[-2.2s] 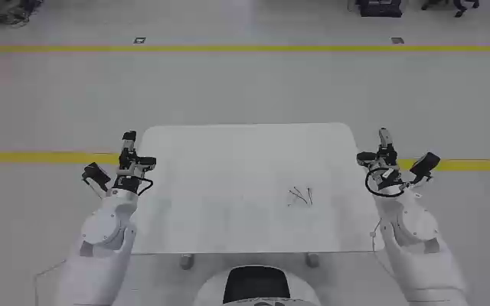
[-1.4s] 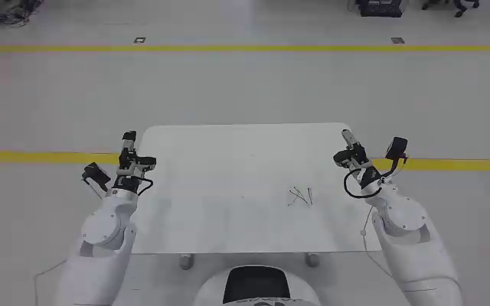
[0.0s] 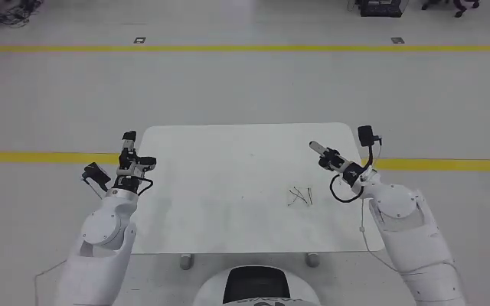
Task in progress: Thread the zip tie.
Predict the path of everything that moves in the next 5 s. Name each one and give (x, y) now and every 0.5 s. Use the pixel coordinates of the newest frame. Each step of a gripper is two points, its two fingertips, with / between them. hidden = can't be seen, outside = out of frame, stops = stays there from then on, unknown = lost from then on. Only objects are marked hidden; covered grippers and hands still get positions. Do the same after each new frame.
robot's right gripper: (311, 143)/(324, 158) (291, 158)/(317, 162) (292, 158)/(321, 157) (287, 165)/(319, 158) (287, 174)/(318, 162) (286, 178)/(317, 163) (283, 182)/(313, 165) (284, 191)/(313, 172) (285, 199)/(312, 177) stops

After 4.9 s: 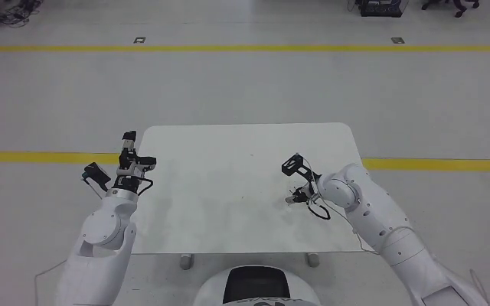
robot's right gripper: (286, 202)/(312, 179) (286, 205)/(311, 181) (287, 206)/(311, 181) (291, 211)/(314, 184) (291, 211)/(314, 184) (291, 211)/(314, 184) (291, 211)/(313, 183) (287, 209)/(310, 183) (288, 202)/(310, 176) stops

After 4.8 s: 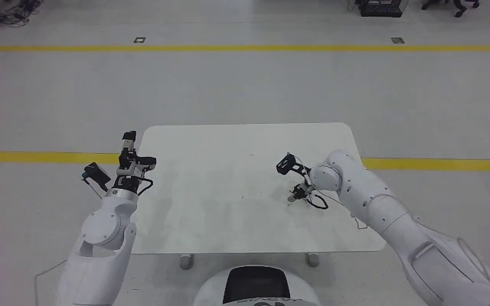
robot's right gripper: (288, 202)/(311, 177) (290, 204)/(312, 178) (293, 199)/(306, 184) (293, 198)/(303, 186) (295, 195)/(299, 191) stops

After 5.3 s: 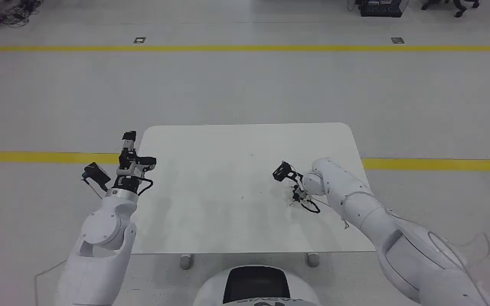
black zip tie: (299, 197) (298, 196) (298, 193) (297, 188) (295, 189) (292, 189) (286, 189) (278, 188) (275, 184) (273, 180) (274, 176)
robot's right gripper: (294, 198)/(299, 192) (296, 197)/(299, 193) (297, 192)/(297, 192) (298, 187)/(298, 186) (296, 185)/(297, 185) (290, 187)/(291, 187) (288, 188)/(288, 188) (275, 185)/(275, 185) (274, 184)/(275, 184) (272, 175)/(272, 175) (272, 175)/(272, 175)

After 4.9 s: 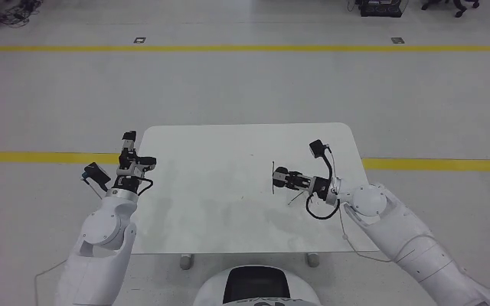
black zip tie: (273, 177) (276, 170) (275, 170) (274, 170) (274, 170) (273, 170) stops
robot's left gripper: (149, 160)/(131, 133) (170, 164)/(166, 140) (189, 162)/(199, 145) (206, 166)/(225, 156) (226, 163)/(262, 175) (230, 162)/(267, 181) (229, 158)/(263, 188) (240, 158)/(269, 195) (247, 155)/(270, 192) (249, 151)/(269, 188) (254, 153)/(273, 191)
robot's right gripper: (272, 175)/(272, 175) (276, 167)/(276, 167) (276, 167)/(276, 167) (276, 166)/(276, 166) (272, 168)/(273, 168) (273, 167)/(273, 167) stops

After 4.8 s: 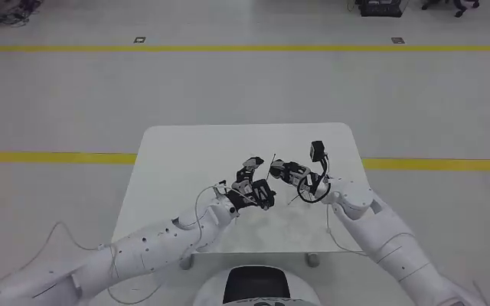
black zip tie: (271, 168) (270, 168) (272, 166) (272, 166) (272, 167) (271, 167) (271, 168) (271, 168) (270, 169) (268, 169) (258, 167)
robot's left gripper: (254, 154)/(273, 192) (254, 153)/(272, 190) (256, 154)/(272, 187) (265, 164)/(269, 172) (263, 163)/(267, 170) (263, 161)/(266, 169) (263, 160)/(265, 168) (265, 162)/(267, 169) (266, 165)/(267, 169) (265, 168)/(266, 168) (253, 164)/(253, 164)
robot's right gripper: (271, 164)/(271, 164) (271, 164)/(271, 164) (272, 163)/(272, 163) (273, 163)/(273, 163) (273, 164)/(273, 164) (272, 164)/(272, 164) (272, 164)/(272, 164) (272, 165)/(272, 165) (272, 164)/(272, 165) (272, 162)/(273, 166) (282, 150)/(283, 175)

